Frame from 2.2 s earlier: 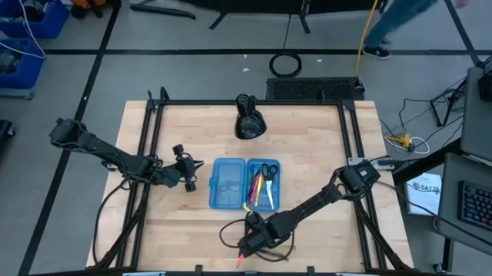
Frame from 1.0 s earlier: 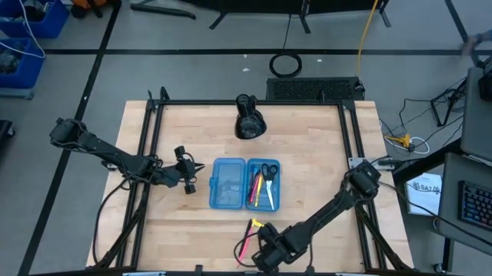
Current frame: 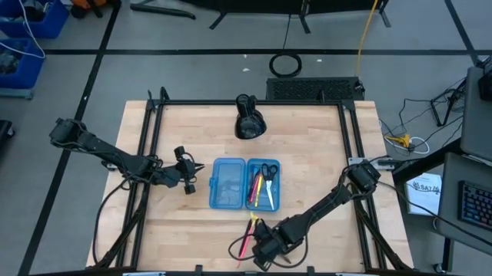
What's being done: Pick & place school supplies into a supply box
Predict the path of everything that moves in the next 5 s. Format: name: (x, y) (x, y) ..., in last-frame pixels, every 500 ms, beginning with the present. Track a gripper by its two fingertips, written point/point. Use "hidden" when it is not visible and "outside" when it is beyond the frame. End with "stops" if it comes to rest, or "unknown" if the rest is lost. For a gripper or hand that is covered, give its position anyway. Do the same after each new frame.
gray and black pen: (277, 251) hidden hidden hidden (280, 222) (280, 222) (280, 222) (278, 222) (279, 221) (279, 221) (277, 225)
robot's right gripper: (273, 241)/(276, 237) (275, 241)/(276, 238) (281, 235)/(282, 233) (294, 214)/(294, 211) (293, 219)/(291, 208) (297, 222)/(295, 211) (288, 221)/(284, 210) (291, 222)/(290, 215) (290, 221)/(290, 219) (285, 220)/(284, 219) (283, 220)/(283, 220)

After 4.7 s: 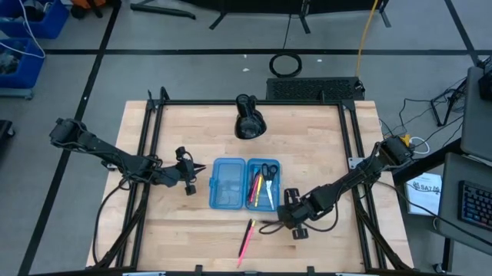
gray and black pen: (278, 222) (276, 227) (276, 228) (276, 226) (276, 223) (276, 221) (273, 207) (269, 192) (266, 185) stops
robot's right gripper: (284, 219)/(284, 219) (282, 229)/(281, 225) (286, 235)/(285, 227) (292, 224)/(292, 220) (289, 225)/(289, 223) (284, 223)/(284, 221) (281, 222)/(280, 221) (277, 179)/(276, 178) (283, 165)/(282, 164) (269, 173)/(268, 173) (266, 178)/(265, 178)

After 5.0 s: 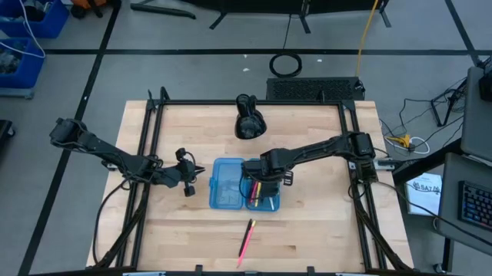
robot's left gripper: (205, 169)/(206, 170) (204, 169)/(205, 170) (204, 169)/(205, 170) (205, 169)/(205, 171) (205, 170)/(205, 171) (205, 169)/(205, 170) (205, 168)/(205, 170) (203, 169)/(203, 170) (203, 167)/(203, 169) (204, 166)/(204, 167) (214, 186)/(215, 187)
robot's right gripper: (266, 178)/(265, 178) (265, 176)/(264, 176) (266, 173)/(261, 170) (264, 188)/(264, 186) (277, 200)/(277, 200) (286, 187)/(286, 187) (286, 180)/(286, 180) (301, 168)/(301, 168) (305, 170)/(305, 170) (306, 169)/(306, 169) (307, 174)/(307, 174)

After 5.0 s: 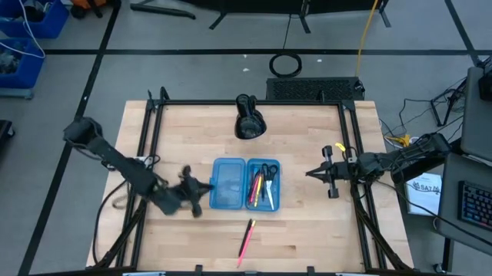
pink pencil: (246, 244) (246, 244) (246, 244) (246, 244) (243, 242) (240, 239) (247, 251) (251, 263) (251, 269) stops
robot's left gripper: (214, 186)/(215, 187) (248, 215)/(249, 217) (260, 224)/(261, 226) (249, 219)/(255, 228) (248, 222)/(253, 229) (249, 223)/(252, 230) (255, 229)/(258, 238) (251, 231)/(254, 239) (251, 228)/(253, 232) (257, 226)/(258, 227) (263, 214)/(264, 215)
robot's right gripper: (307, 174)/(307, 174) (307, 181)/(307, 181) (308, 186)/(308, 186) stops

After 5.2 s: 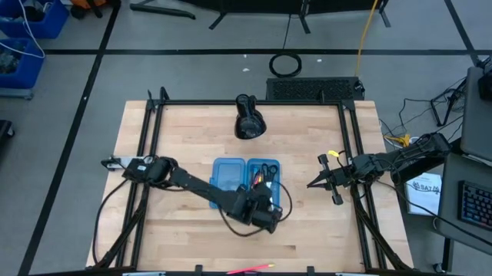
pink pencil: (251, 269) (251, 269) (251, 269) (251, 269) (251, 269) (251, 269) (251, 269) (251, 269) (251, 269) (253, 263) (260, 251)
robot's left gripper: (267, 200)/(268, 200) (260, 174)/(261, 174) (254, 178)/(256, 178) (254, 178)/(259, 180) (245, 186)/(250, 192) (225, 200)/(229, 205) (223, 197)/(228, 203) (223, 199)/(227, 204) stops
robot's right gripper: (308, 186)/(308, 186) (308, 186)/(308, 186) (308, 186)/(308, 186) (308, 186)/(308, 186) (311, 193)/(311, 193) (299, 217)/(299, 217) (279, 253)/(276, 246) (267, 269)/(264, 256) (268, 269)/(265, 257) (274, 259)/(274, 257) (278, 260)/(277, 259)

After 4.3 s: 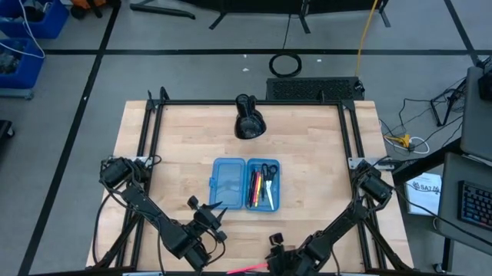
pink pencil: (251, 268) (257, 256) (264, 244) (271, 226) (275, 204) (273, 193) (269, 184) (268, 180) (265, 185) (265, 189) (265, 189)
robot's left gripper: (223, 202)/(227, 207) (223, 202)/(227, 208) (223, 203)/(228, 209) (223, 204)/(227, 210) (223, 203)/(228, 209) (226, 197)/(229, 203) (226, 196)/(230, 202) (228, 190)/(231, 196) (228, 190)/(231, 196) stops
robot's right gripper: (270, 262)/(268, 254) (276, 260)/(275, 259) (278, 252)/(277, 251) (286, 213)/(286, 212) (287, 189)/(286, 189) (276, 176)/(275, 176) (272, 166)/(271, 166) (269, 164)/(268, 164) (267, 171)/(266, 170) (266, 175)/(266, 175) (265, 167)/(261, 165)

